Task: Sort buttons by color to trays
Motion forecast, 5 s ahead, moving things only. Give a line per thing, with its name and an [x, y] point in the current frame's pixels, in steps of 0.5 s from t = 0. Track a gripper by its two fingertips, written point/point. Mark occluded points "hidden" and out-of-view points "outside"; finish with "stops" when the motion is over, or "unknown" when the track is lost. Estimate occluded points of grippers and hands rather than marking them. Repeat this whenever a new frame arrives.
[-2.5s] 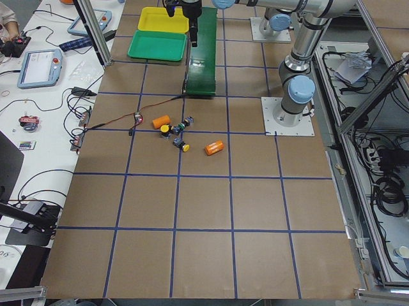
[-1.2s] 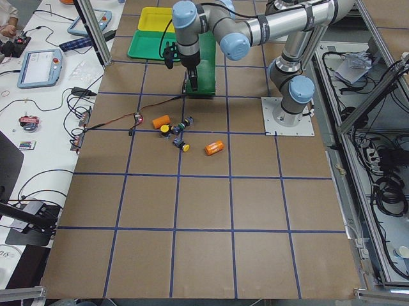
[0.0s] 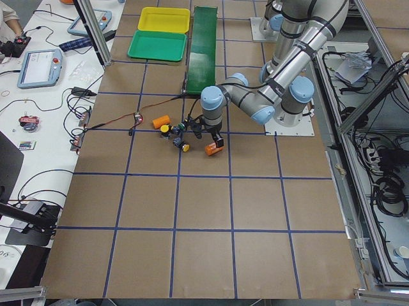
orange cylinder with white print: [214, 148] [214, 147] [214, 147] [211, 132] [204, 103] [200, 82] [202, 77] [202, 74] [201, 72] [199, 70] [200, 67]
robot's left gripper: [218, 146]/[210, 132] [216, 152]/[209, 138] [215, 151]/[211, 144] [210, 141]/[205, 134] [204, 106]/[198, 100] [204, 80]/[196, 77] [208, 75]/[200, 74] [207, 77]/[196, 74] [200, 83]/[187, 76] [183, 111]/[173, 100] [158, 121]/[152, 108]

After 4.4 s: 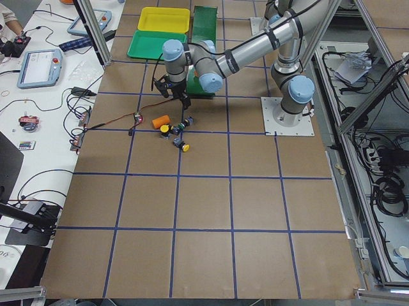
orange cylinder with white print: [199, 70] [200, 67] [201, 65] [201, 62] [202, 59] [203, 55] hidden hidden hidden hidden hidden
plain orange cylinder: [161, 121] [161, 121] [161, 121] [162, 121] [165, 109] [168, 96] [186, 77] [191, 75] [194, 74] [198, 73] [199, 72]
robot's left gripper: [187, 108]/[177, 97] [160, 120]/[154, 107] [156, 124]/[151, 111] [158, 129]/[155, 117] [162, 125]/[161, 119] [169, 106]/[167, 104] [188, 83]/[185, 82] [197, 76]/[194, 76] [201, 78]/[198, 77] [204, 79]/[198, 78] [206, 77]/[193, 76]

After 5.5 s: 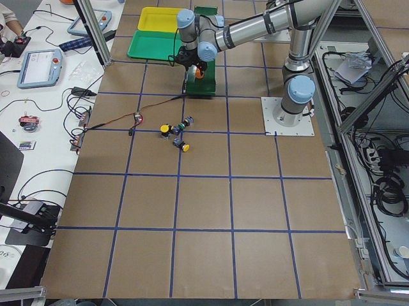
orange cylinder with white print: hidden hidden hidden [204, 36] [204, 34] [204, 32] hidden hidden hidden [206, 24] [206, 22]
plain orange cylinder: [200, 71] [201, 68] [201, 64] [202, 61] [202, 58] [203, 55] hidden hidden hidden [203, 47] [203, 46]
green push button: [186, 123] [186, 123] [186, 123] [186, 122] [187, 115] [187, 109] [192, 97] [197, 85] hidden hidden hidden
robot's left gripper: [201, 75]/[187, 71] [196, 93]/[184, 84] [190, 119]/[179, 108] [189, 125]/[180, 114] [191, 128]/[186, 121] [191, 109]/[189, 104] [198, 88]/[198, 83] [200, 84]/[200, 79] [192, 84]/[192, 72] [176, 112]/[179, 97] [162, 130]/[169, 115]

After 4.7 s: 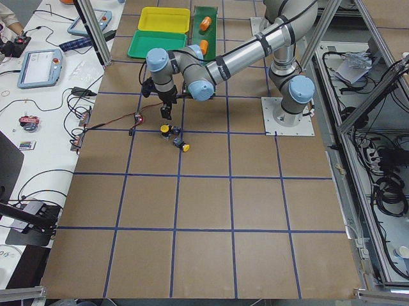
orange cylinder with white print: [206, 24] [206, 22] [206, 19] [206, 18] [206, 16] [207, 14] [207, 12] [207, 10] [207, 9] stops
plain orange cylinder: [203, 47] [203, 45] [203, 43] [203, 40] [204, 38] hidden hidden hidden hidden hidden hidden
green push button: hidden hidden [200, 69] hidden hidden hidden [201, 61] [201, 59] hidden hidden hidden
yellow push button: [166, 131] [166, 131] [167, 131] [171, 121] [178, 102] [189, 88] [199, 79] [199, 82] [200, 79] [200, 76] [201, 72]
robot's left gripper: [169, 121]/[174, 106] [160, 133]/[167, 118] [163, 136]/[168, 122] [166, 133]/[168, 126] [172, 114]/[173, 108] [193, 85]/[193, 80] [200, 78]/[199, 73] [200, 80]/[199, 76] [202, 77]/[201, 73] [197, 73]/[194, 63] [183, 92]/[181, 78]

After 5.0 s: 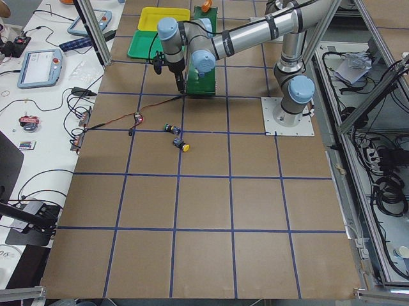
orange cylinder with white print: [206, 6] [207, 4] [211, 4] [216, 3] stops
plain orange cylinder: hidden [204, 25] [204, 23] [204, 21] [205, 19] [205, 17] [205, 15] [205, 13] [205, 12] [206, 9] [205, 8]
green push button: hidden [201, 50] [201, 47] [201, 45] [202, 43] [202, 41] hidden hidden hidden hidden hidden
yellow push button: [201, 72] hidden hidden [202, 62] [202, 59] [203, 57] hidden hidden hidden hidden hidden
green push button: [173, 129] [173, 129] [173, 129] [173, 129] [173, 122] [173, 114] [182, 101] [190, 87] [199, 74] [200, 74] hidden
robot's left gripper: [184, 90]/[182, 77] [170, 121]/[173, 105] [169, 135]/[175, 120] [172, 138]/[179, 125] [173, 133]/[176, 127] [173, 119]/[176, 114] [181, 85]/[182, 81] [192, 77]/[193, 73] [201, 77]/[201, 73] [198, 77]/[198, 68] [188, 86]/[187, 72]
robot's right gripper: outside outside outside outside [202, 10]/[203, 3] [199, 27]/[201, 19] [202, 36]/[205, 28] [203, 39]/[205, 32] [200, 34]/[201, 31] [186, 29]/[186, 26] [172, 37]/[173, 34]

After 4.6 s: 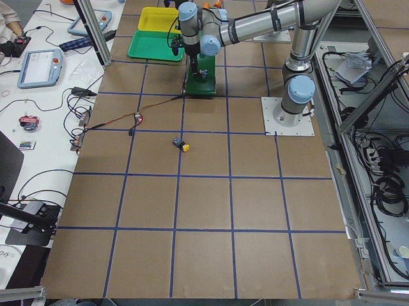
orange cylinder with white print: [218, 4] [218, 4] [218, 4] [218, 4] [221, 5] [225, 6] [230, 7] [235, 7] [240, 8] [243, 8] [246, 8]
green push button: [200, 74] hidden hidden [201, 66] [201, 64] [201, 62] [201, 61] hidden hidden hidden hidden
yellow push button: [181, 145] [181, 145] [181, 145] [181, 145] [182, 140] [183, 133] [187, 119] [195, 99] [202, 79] [204, 72] [204, 70]
robot's left gripper: [196, 77]/[196, 66] [187, 90]/[186, 77] [177, 126]/[179, 111] [174, 147]/[179, 132] [175, 154]/[181, 142] [178, 145]/[181, 139] [182, 116]/[183, 110] [191, 84]/[191, 78] [201, 78]/[200, 73] [196, 77]/[194, 68] [193, 58]/[192, 46]
robot's right gripper: [183, 30]/[184, 27] [172, 37]/[173, 34] [171, 32]/[174, 24] [181, 25]/[190, 18] [193, 26]/[205, 21] [197, 30]/[210, 26] [197, 33]/[210, 29] [196, 36]/[209, 31] [200, 38]/[209, 34] [199, 35]/[205, 33] [192, 25]/[196, 22]

